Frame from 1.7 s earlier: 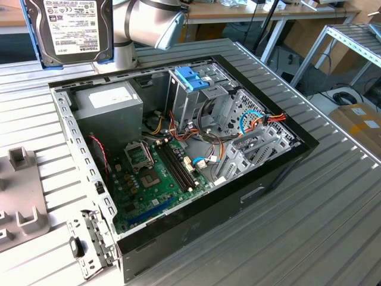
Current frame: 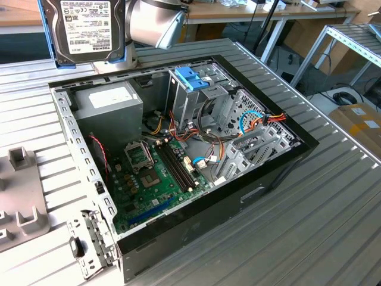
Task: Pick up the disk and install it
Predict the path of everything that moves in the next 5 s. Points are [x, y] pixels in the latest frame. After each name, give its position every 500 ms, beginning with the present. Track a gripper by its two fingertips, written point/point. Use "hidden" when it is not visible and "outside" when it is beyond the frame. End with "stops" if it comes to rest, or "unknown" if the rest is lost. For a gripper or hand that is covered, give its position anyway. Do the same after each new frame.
hard disk in blue caddy: [83, 8] [87, 8] [91, 8] [95, 8] [99, 8] [104, 8] [108, 8] [112, 8] [117, 8] [122, 8] [127, 8]

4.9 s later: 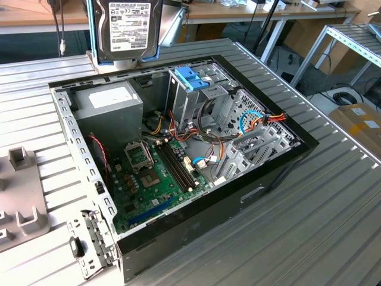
hard disk in blue caddy: [126, 8] [131, 8] [135, 8] [139, 8] [143, 8] [146, 9] [149, 9] [153, 9] [156, 10] [160, 10] [163, 10]

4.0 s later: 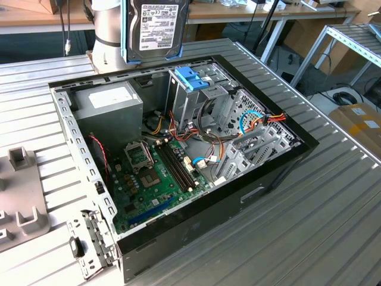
hard disk in blue caddy: [156, 10] [160, 10] [163, 10] [167, 10] [170, 10] [173, 10] [176, 10] [180, 11] [183, 11] [186, 11] [188, 12]

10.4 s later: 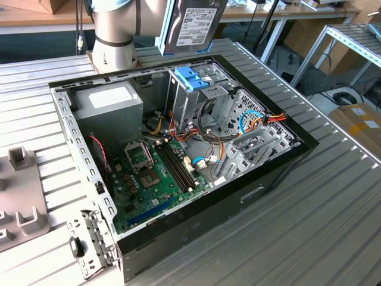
hard disk in blue caddy: [195, 12] [196, 13] [197, 14] [197, 15] [198, 16] [199, 17] [200, 18] [201, 19] [202, 20] stops
gripper: outside outside outside/[197, 0] outside/[198, 1] outside/[198, 2] outside/[199, 3] outside/[200, 4] outside/[201, 5] outside/[202, 6] outside/[203, 7] outside/[204, 8]

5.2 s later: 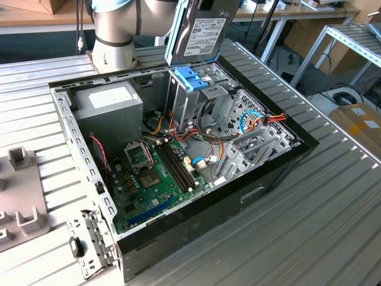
hard disk in blue caddy: [204, 23] [205, 24] [206, 25] [207, 25] [207, 26] [209, 28] [211, 29] [215, 35] [220, 40] [223, 43] [225, 45]
gripper: outside/[205, 9] outside/[206, 10] [199, 0]/[207, 11] [200, 1]/[208, 12] [201, 2]/[209, 13] [202, 3]/[210, 15] [204, 5]/[212, 16] [206, 7]/[214, 18] [215, 16]/[224, 28] [218, 19]/[227, 31] [219, 20]/[228, 32]

